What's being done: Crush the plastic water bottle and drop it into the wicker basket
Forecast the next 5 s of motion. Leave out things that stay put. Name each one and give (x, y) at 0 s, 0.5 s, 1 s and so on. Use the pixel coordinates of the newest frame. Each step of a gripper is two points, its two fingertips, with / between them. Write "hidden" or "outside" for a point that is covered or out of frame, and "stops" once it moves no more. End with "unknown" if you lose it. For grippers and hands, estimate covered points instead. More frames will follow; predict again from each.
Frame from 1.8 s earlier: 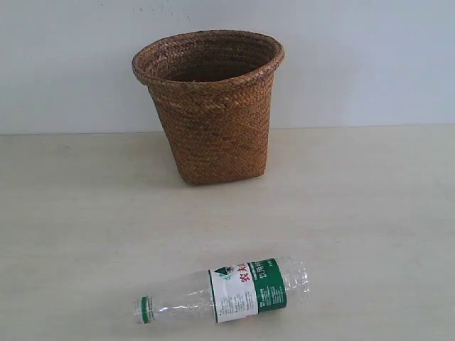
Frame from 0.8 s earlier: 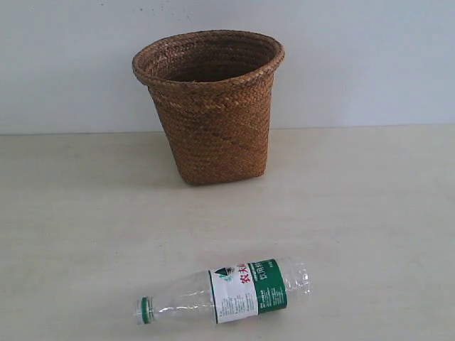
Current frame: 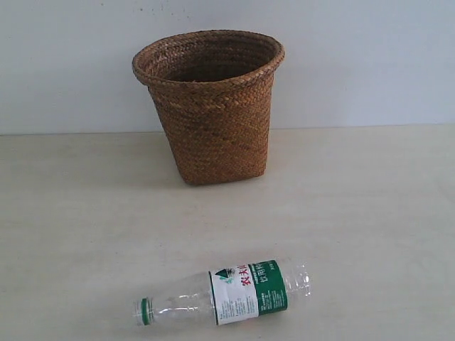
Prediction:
robot's left gripper: outside (91, 224)/(92, 227) (125, 257)/(125, 284) (150, 276)/(143, 335) (158, 289)/(154, 336) (159, 292)/(157, 317) (159, 292)/(157, 317) (159, 293)/(157, 318) (160, 291)/(158, 316) (160, 293)/(158, 319) (157, 297)/(155, 323)
robot's right gripper: outside (337, 178)/(337, 178) (289, 239)/(289, 239) (286, 238)/(286, 237) (283, 235)/(283, 235) (252, 217)/(252, 217) (255, 264)/(255, 264) (260, 290)/(260, 290) (264, 296)/(264, 296) (262, 295)/(262, 295) (244, 262)/(244, 262)

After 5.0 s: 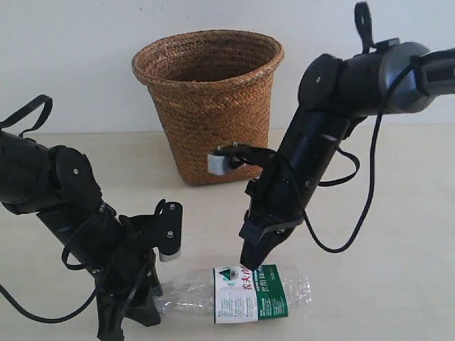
clear plastic water bottle with green label: (227, 295) (226, 296) (224, 301) (223, 307) (225, 308) (227, 307) (229, 306) (240, 258) (216, 92) hidden hidden
robot's left gripper: (157, 297)/(155, 323) (157, 298)/(154, 323) (155, 303)/(151, 328) (154, 303)/(150, 329) (156, 304)/(153, 329) (157, 306)/(154, 332) (153, 313)/(149, 339) (161, 268)/(153, 296) (149, 96)/(150, 119) (140, 1)/(165, 51) (135, 77)/(136, 79)
robot's right gripper: (244, 262)/(244, 262) (216, 268)/(216, 268) (216, 300)/(216, 300) (219, 309)/(219, 309) (227, 311)/(227, 311) (231, 303)/(231, 303) (252, 221)/(252, 221) (341, 221)/(341, 221) (355, 228)/(355, 228) (350, 227)/(350, 227) (344, 165)/(344, 165)

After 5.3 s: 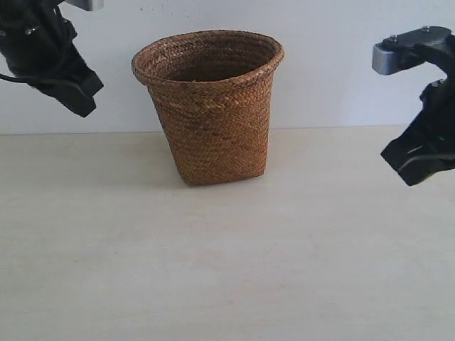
robot's left gripper: (90, 107)/(92, 109) (14, 132)/(17, 134) outside outside outside outside outside outside outside outside outside
robot's right gripper: (401, 179)/(401, 179) outside outside outside outside outside stops

